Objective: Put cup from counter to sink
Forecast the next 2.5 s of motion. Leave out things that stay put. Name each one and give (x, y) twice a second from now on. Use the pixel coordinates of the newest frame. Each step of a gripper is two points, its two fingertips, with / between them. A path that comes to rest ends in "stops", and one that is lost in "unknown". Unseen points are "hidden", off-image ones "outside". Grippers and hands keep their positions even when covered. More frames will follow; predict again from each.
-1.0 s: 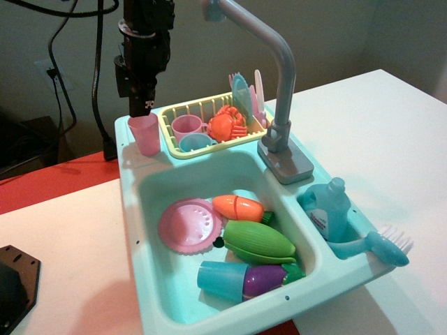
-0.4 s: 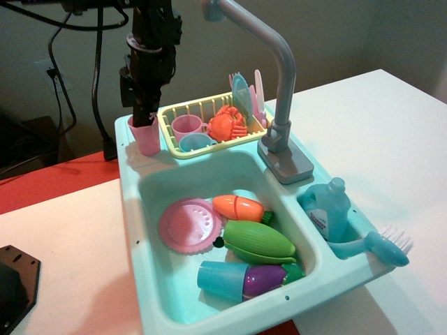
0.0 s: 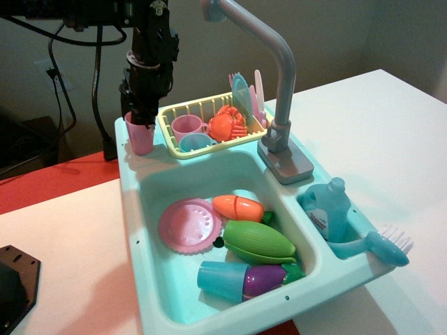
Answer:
pink plastic cup: (140, 133) (138, 129) (158, 123) (179, 145) (203, 209) (193, 221)
black robot gripper: (150, 130)/(138, 125) (149, 128)/(141, 125) (170, 123)/(163, 121) (193, 144)/(184, 142) (218, 207)/(208, 204) (207, 225)/(191, 220)

